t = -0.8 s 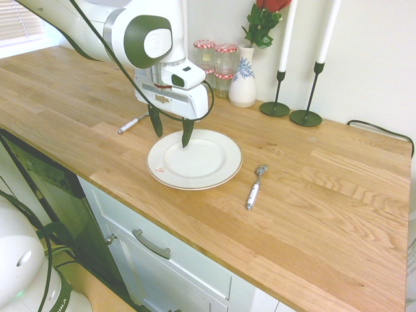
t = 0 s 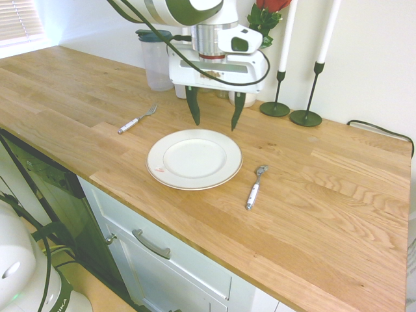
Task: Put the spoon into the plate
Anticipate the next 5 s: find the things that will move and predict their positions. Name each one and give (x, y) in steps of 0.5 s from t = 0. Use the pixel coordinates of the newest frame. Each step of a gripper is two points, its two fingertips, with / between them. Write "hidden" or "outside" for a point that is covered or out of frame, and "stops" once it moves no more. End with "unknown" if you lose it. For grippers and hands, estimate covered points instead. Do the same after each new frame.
spoon with white handle: (256, 187) (256, 187) (256, 187) (256, 187) (256, 186) (253, 186) (250, 185) (234, 155) (216, 138) (197, 154) (195, 158)
gripper: (233, 127)/(201, 121) (270, 164)/(235, 155) (277, 188)/(243, 177) (273, 196)/(239, 186) (265, 197)/(238, 189) (256, 194)/(242, 190) (250, 193)/(246, 192) (248, 177)/(246, 177) (213, 141)/(212, 140) (195, 159)/(194, 158) (187, 163)/(186, 163)

